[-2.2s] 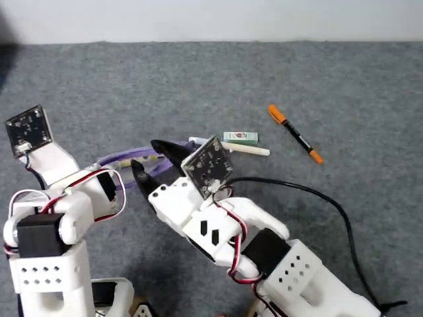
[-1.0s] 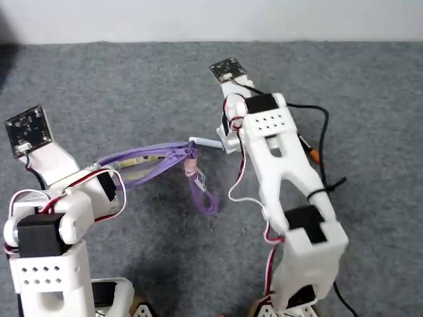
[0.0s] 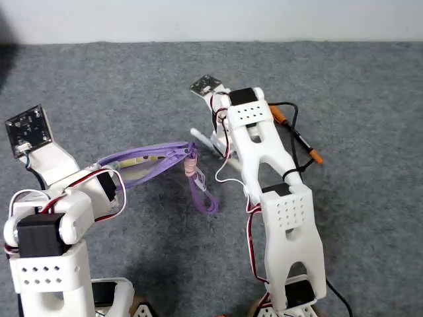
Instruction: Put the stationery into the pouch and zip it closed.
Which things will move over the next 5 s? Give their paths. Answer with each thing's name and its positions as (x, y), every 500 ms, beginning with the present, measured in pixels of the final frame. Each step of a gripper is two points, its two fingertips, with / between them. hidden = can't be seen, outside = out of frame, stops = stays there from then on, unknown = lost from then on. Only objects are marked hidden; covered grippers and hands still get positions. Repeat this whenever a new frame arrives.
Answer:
purple mesh zipper pouch: (144, 165) (144, 165) (144, 165) (144, 165) (144, 165) (144, 165) (145, 163) (145, 157) (145, 152) stops
green and white eraser: hidden hidden hidden hidden hidden hidden (236, 159) (228, 148) (206, 139) (157, 128) (137, 137)
cream pen with pale blue cap: (221, 153) (208, 163) (208, 163) (208, 163) (208, 163) (208, 163) (208, 163) (208, 163) (208, 163) hidden hidden
left gripper: (103, 176)/(108, 180) (103, 176)/(108, 180) (103, 176)/(108, 180) (103, 176)/(108, 180) (103, 176)/(108, 180) (103, 176)/(108, 180) (103, 173)/(108, 178) (102, 166)/(107, 170) (102, 157)/(106, 162) stops
right gripper: (228, 153)/(250, 139) (232, 167)/(252, 151) (232, 167)/(252, 153) (227, 162)/(249, 154) (229, 159)/(248, 155) (232, 157)/(248, 156) (231, 149)/(245, 149) (221, 136)/(237, 135) (197, 130)/(217, 125) (149, 114)/(170, 104) (123, 135)/(140, 120)

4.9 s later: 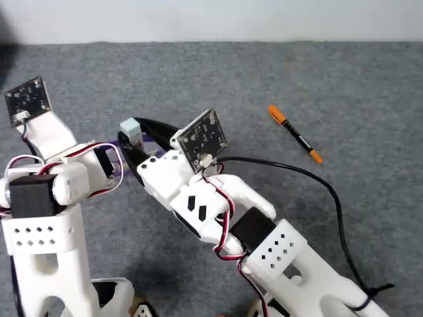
green and white eraser: (134, 137) (147, 138) hidden hidden hidden hidden hidden hidden hidden hidden hidden
cream pen with pale blue cap: hidden hidden hidden (208, 163) (208, 163) (206, 165) (213, 165) (226, 165) (231, 168) (236, 172) (202, 153)
right gripper: (122, 133)/(137, 120) (128, 140)/(149, 122) (142, 123)/(153, 116) (205, 123)/(221, 121) (196, 129)/(211, 125) (195, 146)/(209, 143) (204, 149)/(215, 146) (218, 142)/(226, 140) (221, 138)/(230, 136) (225, 134)/(235, 132) (189, 113)/(202, 110)

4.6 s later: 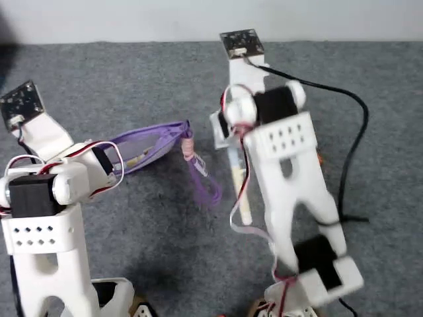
purple mesh zipper pouch: (143, 147) (143, 148) (143, 148) (143, 148) (143, 147) (143, 146) (143, 146) (141, 148) (139, 153) (143, 164) (143, 163)
cream pen with pale blue cap: (237, 173) (193, 149) (149, 124) (138, 108) (135, 121) (135, 142) (136, 151) (134, 155) (132, 161) (132, 173) (132, 170)
left gripper: (100, 156)/(105, 160) (100, 156)/(105, 160) (100, 155)/(105, 160) (100, 155)/(105, 160) (100, 155)/(105, 160) (100, 155)/(105, 160) (100, 154)/(105, 159) (98, 160)/(103, 165) (98, 169)/(103, 173) (100, 175)/(105, 180) (98, 172)/(102, 176)
right gripper: (225, 133)/(236, 131) (180, 108)/(193, 105) (134, 82)/(151, 78) (122, 71)/(140, 64) (120, 93)/(135, 85) (141, 113)/(165, 94) (218, 123)/(250, 111) (277, 122)/(307, 122) (292, 117)/(319, 120) (292, 114)/(319, 118) (284, 116)/(310, 118)

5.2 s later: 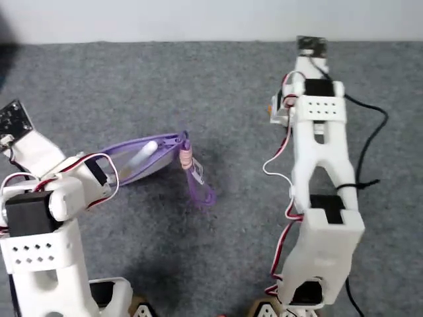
purple mesh zipper pouch: (141, 158) (141, 158) (141, 158) (145, 159) (150, 160) (150, 156) (149, 154) (150, 156) stops
cream pen with pale blue cap: (132, 163) (132, 163) (132, 163) (136, 164) (140, 166) (141, 161) (141, 159) hidden hidden hidden (143, 164)
orange and black marker: (295, 134) (290, 137) (285, 140) (275, 141) (264, 142) (241, 152) (206, 165) (176, 157) (146, 149) (124, 145) (133, 162)
left gripper: (95, 168)/(100, 172) (95, 168)/(100, 172) (95, 168)/(100, 172) (99, 168)/(103, 172) (103, 168)/(108, 172) (104, 166)/(108, 170) (103, 164)/(108, 169) (105, 166)/(109, 170) (106, 167)/(111, 172) stops
right gripper: (278, 118)/(304, 118) (277, 121)/(295, 120) (275, 124)/(285, 122) (266, 120)/(274, 118) (254, 114)/(263, 113) (229, 120)/(241, 117) (192, 131)/(211, 125) (162, 131)/(179, 123) (131, 130)/(147, 121) (117, 132)/(134, 120) (169, 141)/(195, 126)

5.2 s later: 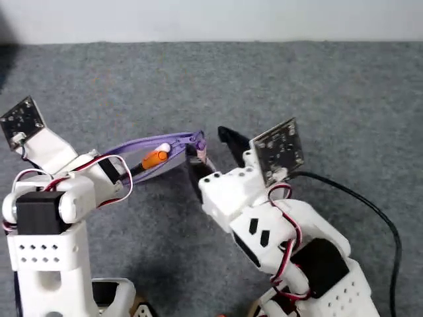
purple mesh zipper pouch: (151, 158) (151, 162) (151, 159) (151, 159) (151, 159) (151, 158) (152, 159) (154, 163) (169, 156) (180, 150) (161, 185)
cream pen with pale blue cap: (143, 164) hidden hidden hidden hidden hidden hidden hidden hidden hidden (153, 197)
orange and black marker: (137, 169) (130, 176) (135, 172) (140, 171) (144, 169) (144, 169) (145, 169) (148, 171) (178, 161) (194, 148) (159, 185)
left gripper: (108, 168)/(112, 172) (108, 168)/(112, 172) (108, 168)/(112, 172) (108, 168)/(113, 172) (108, 168)/(113, 172) (108, 168)/(113, 172) (107, 167)/(114, 173) (99, 165)/(120, 174) (91, 180)/(144, 162) (72, 199)/(127, 167) (78, 199)/(135, 176)
right gripper: (189, 145)/(219, 128) (149, 147)/(155, 143) (178, 122)/(184, 118) (192, 138)/(198, 134) (203, 157)/(209, 152) (192, 161)/(212, 156) (188, 152)/(211, 144) (193, 153)/(212, 143) (202, 127)/(220, 114) (200, 104)/(214, 83) (157, 141)/(166, 117)

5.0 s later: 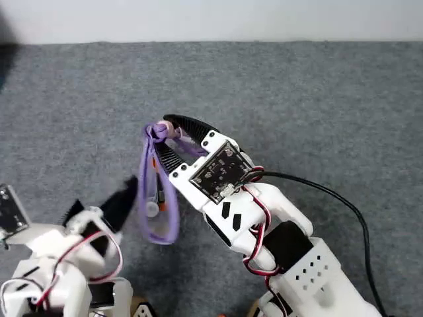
purple mesh zipper pouch: (161, 185) (157, 185) (161, 158) (157, 154) (153, 150) (141, 133) (144, 159) (166, 175) (168, 186) (150, 192) (162, 179)
cream pen with pale blue cap: (153, 197) hidden hidden hidden hidden hidden hidden hidden hidden (151, 205) (162, 192)
orange and black marker: (159, 185) hidden (172, 165) (159, 155) (147, 144) hidden hidden hidden hidden (148, 210) (159, 198)
left gripper: (78, 199)/(135, 176) (109, 192)/(169, 187) (71, 184)/(128, 164) (74, 175)/(129, 157) (77, 166)/(129, 150) (119, 171)/(169, 174) (136, 174)/(181, 186) (125, 186)/(179, 202) (104, 196)/(164, 206) (80, 188)/(142, 193) (47, 186)/(111, 174)
right gripper: (157, 141)/(166, 117) (158, 143)/(167, 120) (178, 109)/(190, 88) (157, 97)/(167, 75) (136, 86)/(145, 62) (128, 92)/(134, 67) (150, 136)/(155, 113) (166, 150)/(173, 128) (172, 152)/(180, 131) (169, 147)/(176, 127) (186, 128)/(194, 108)

